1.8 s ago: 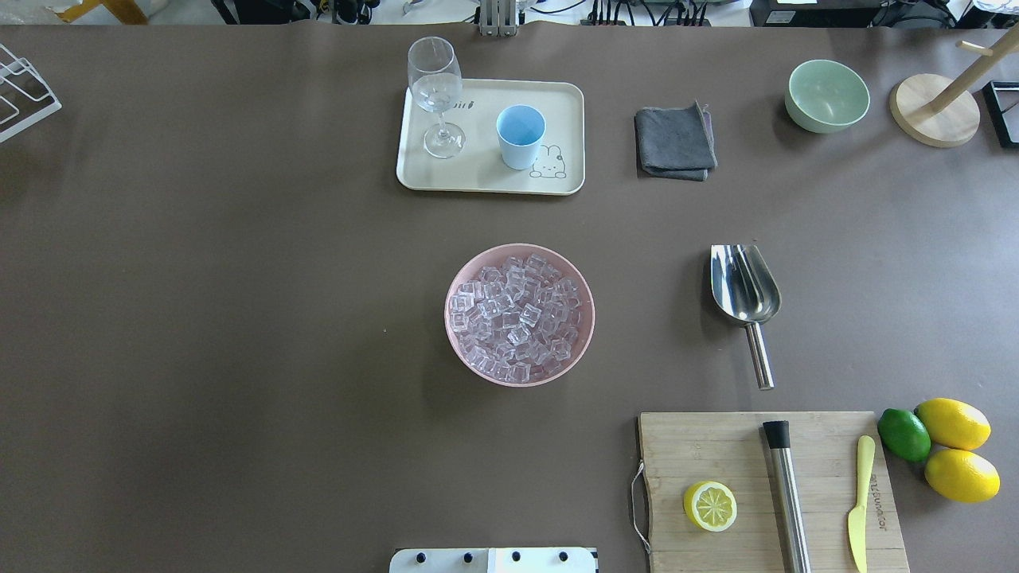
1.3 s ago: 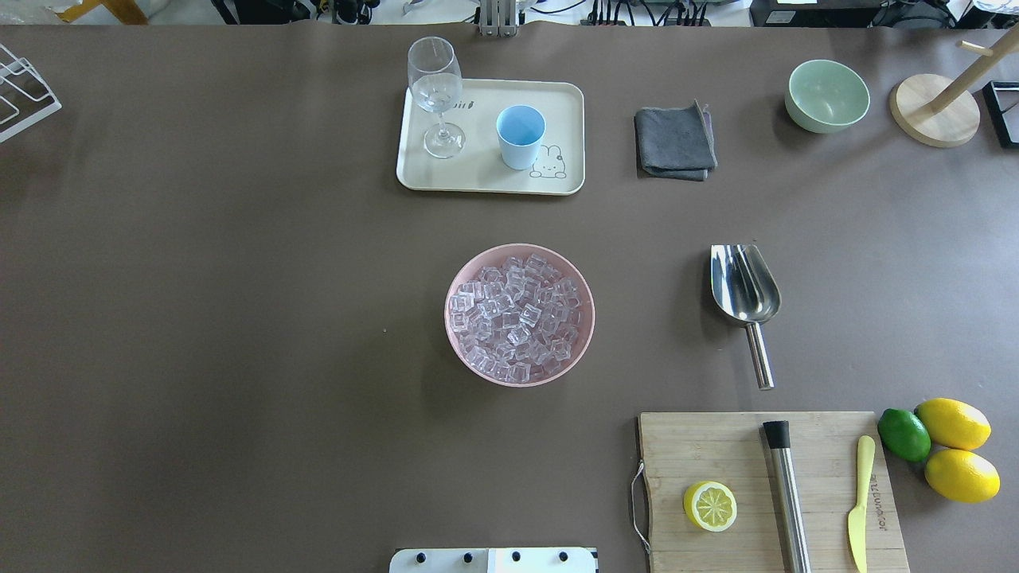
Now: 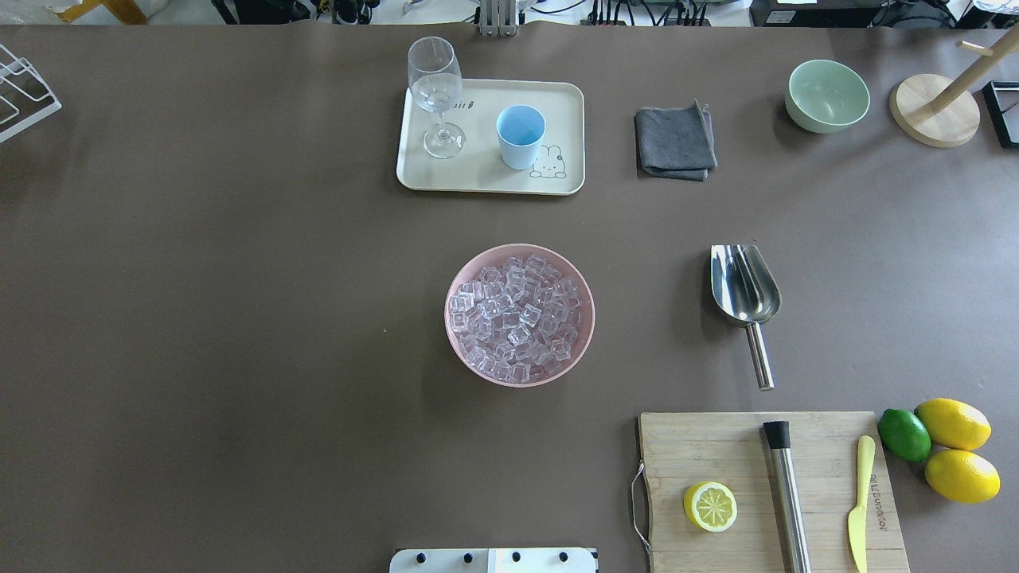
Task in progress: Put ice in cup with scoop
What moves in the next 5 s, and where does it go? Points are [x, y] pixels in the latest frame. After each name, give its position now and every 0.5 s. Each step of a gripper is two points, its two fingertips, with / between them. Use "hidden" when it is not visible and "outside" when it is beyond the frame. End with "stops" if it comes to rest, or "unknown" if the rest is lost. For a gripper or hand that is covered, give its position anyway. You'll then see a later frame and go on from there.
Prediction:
metal ice scoop: [747, 301] [747, 301] [747, 301] [747, 301] [747, 301] [747, 301] [747, 301] [749, 301] [762, 281] [779, 250] [778, 220]
robot's left gripper: outside [52, 180]/[66, 229] [161, 182]/[169, 241] [208, 210]/[212, 271] [277, 240]/[278, 301] [324, 278]/[321, 338] [362, 277]/[360, 336] [388, 279]/[387, 338] [403, 281]/[402, 340] [417, 292]/[415, 351] [423, 296]/[420, 355]
robot's right gripper: outside [949, 256]/[1014, 251] [819, 297]/[884, 297] [741, 349]/[805, 348] [731, 357]/[795, 355] [719, 361]/[778, 360] [722, 370]/[779, 370] [740, 372]/[764, 372] [751, 368]/[765, 368] [787, 327]/[802, 324] [812, 295]/[825, 288]

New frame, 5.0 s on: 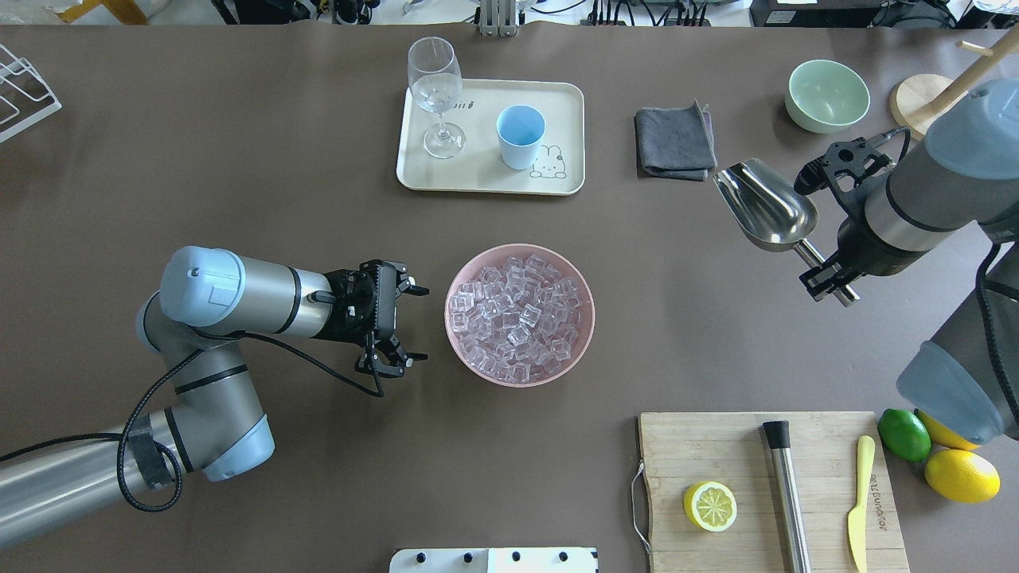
metal ice scoop: [779, 220] [762, 236] [754, 243] [720, 261] [683, 295] [646, 318] [617, 321] [600, 322] [588, 322] [579, 323] [574, 326]
robot's right gripper: [812, 295]/[824, 288] [820, 301]/[830, 291] [830, 298]/[838, 285] [807, 300]/[813, 285] [790, 342]/[796, 325] [732, 346]/[736, 329] [704, 340]/[709, 323] [688, 324]/[693, 307] [679, 328]/[684, 312] [666, 341]/[671, 325] [653, 350]/[658, 335]

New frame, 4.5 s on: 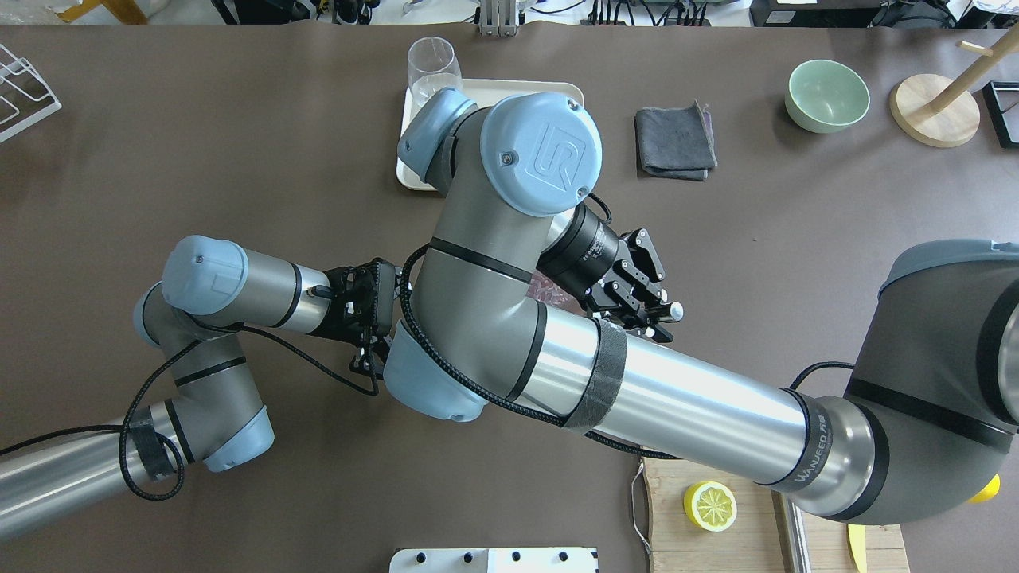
metal ice scoop: [580, 323] [574, 325] [569, 328] [574, 329] [581, 330] [586, 331] [587, 331] [583, 331] [580, 331] [580, 325] [591, 297]
clear ice cubes: hidden hidden hidden hidden hidden [533, 329] [537, 329] [541, 331] [538, 331] [539, 325] [551, 292]
robot's left gripper: [419, 302]/[414, 360] [416, 301]/[412, 358] [410, 290]/[407, 348] [407, 285]/[404, 343] stops
robot's right gripper: [667, 340]/[673, 324] [654, 349]/[659, 334] [648, 352]/[653, 337] [656, 353]/[660, 338] [665, 352]/[669, 338] [670, 353]/[672, 338] [665, 350]/[667, 335] [659, 348]/[661, 334] [657, 348]/[659, 334] [666, 352]/[668, 337] [672, 355]/[673, 339]

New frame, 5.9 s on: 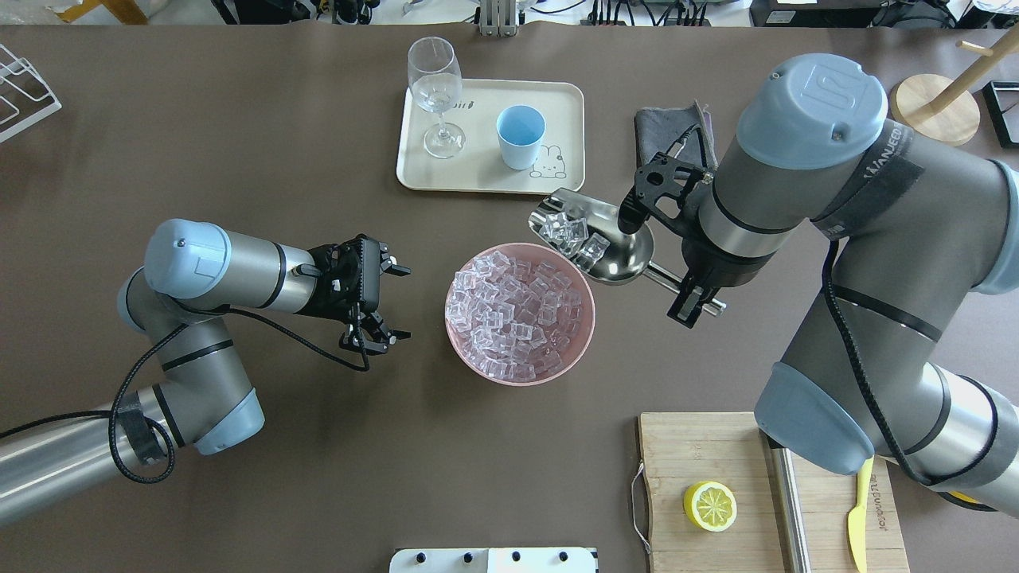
metal ice scoop: [610, 245] [612, 209] [600, 179] [569, 157] [544, 141] [534, 149] [529, 148] [526, 143] [525, 147] stops
clear ice cubes: [572, 234] [582, 188] [580, 157] [558, 140] [535, 124] [524, 131] [521, 135] hidden hidden hidden hidden
robot's left gripper: [405, 277]/[404, 334] [397, 262]/[397, 320] [389, 250]/[390, 307] [389, 251]/[390, 309] [385, 256]/[385, 314] stops
robot's right gripper: [680, 315]/[687, 302] [660, 280]/[673, 272] [635, 269]/[649, 263] [594, 237]/[609, 233] [557, 217]/[571, 216] [542, 228]/[557, 228] [525, 222]/[540, 224] [525, 201]/[541, 204] [524, 210]/[539, 213] [509, 207]/[524, 212] [510, 205]/[526, 210]

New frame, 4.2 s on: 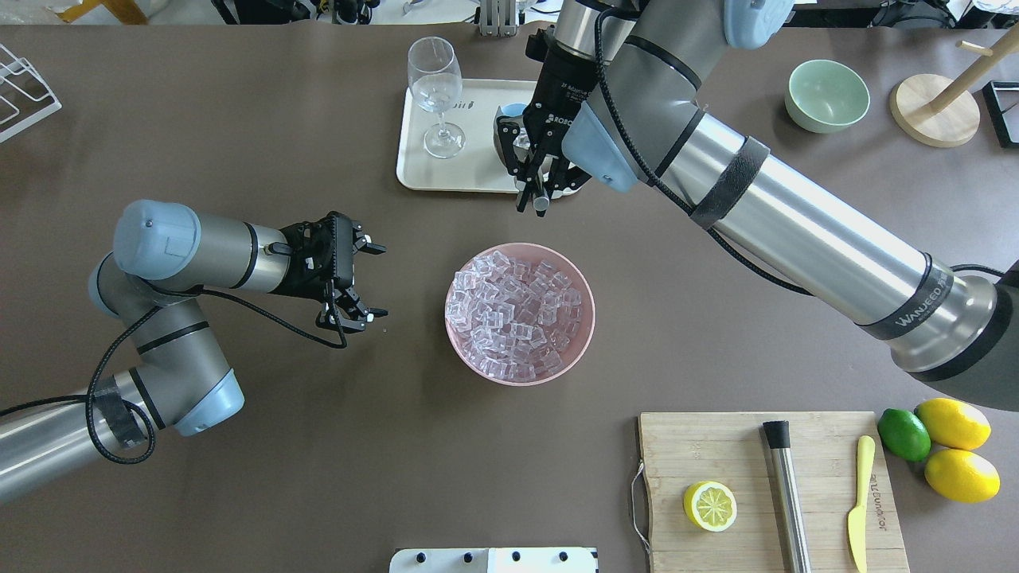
metal ice scoop: [524, 148] [518, 147] [521, 146] [561, 140] [637, 173] [699, 225] [729, 261] [730, 279] [725, 285] stops
robot's left gripper: [381, 255]/[381, 312] [380, 255]/[381, 312] [380, 256]/[380, 312] [380, 255]/[381, 312] [381, 254]/[381, 311] [378, 242]/[379, 299] [365, 227]/[368, 285] [314, 209]/[322, 268] [235, 173]/[250, 231] [117, 131]/[146, 188] outside/[30, 161]
robot's right gripper: [519, 211]/[534, 214] [508, 205]/[523, 210] [515, 206]/[530, 211] [554, 205]/[569, 207] [638, 259]/[654, 259] [702, 314]/[717, 313] [737, 342]/[751, 341] [734, 358]/[748, 357] [726, 359]/[739, 359] [713, 359]/[743, 358] [702, 345]/[761, 343]

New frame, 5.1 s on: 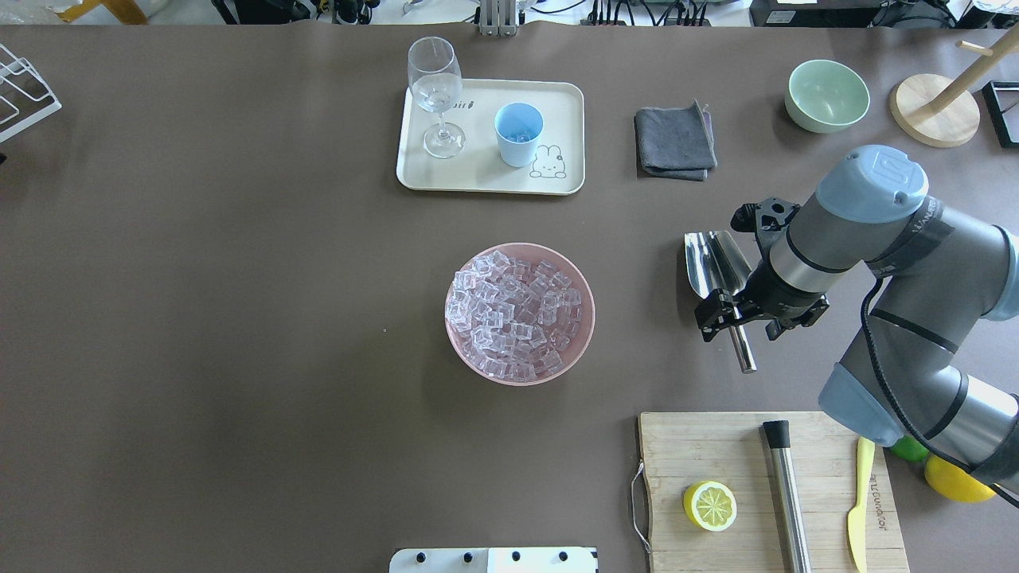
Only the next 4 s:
robot's left gripper: outside/[7, 162] outside outside outside outside outside outside outside outside
robot's right gripper: [704, 338]/[763, 336] [763, 279]/[825, 271] [904, 233]/[965, 216] outside outside outside outside stops

